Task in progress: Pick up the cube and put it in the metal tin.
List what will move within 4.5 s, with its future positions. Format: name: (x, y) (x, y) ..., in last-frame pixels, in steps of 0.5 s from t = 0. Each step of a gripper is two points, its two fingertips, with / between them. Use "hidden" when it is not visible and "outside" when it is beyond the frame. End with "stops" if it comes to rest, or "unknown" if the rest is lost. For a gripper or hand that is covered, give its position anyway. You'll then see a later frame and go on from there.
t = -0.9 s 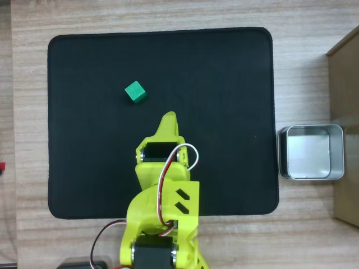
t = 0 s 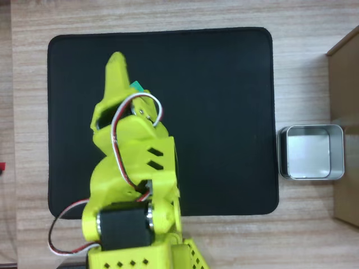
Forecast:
green cube: (136, 92) hidden hidden hidden hidden hidden (316, 140) (316, 149) (315, 159) (315, 164)
gripper: (145, 86)/(127, 57) (145, 100)/(125, 70) (147, 106)/(134, 88) (158, 88)/(154, 80) (245, 99)/(247, 89) (339, 155)/(345, 147) (331, 158)/(352, 125) (308, 125)/(324, 98) (208, 100)/(209, 96) (162, 110)/(162, 110)

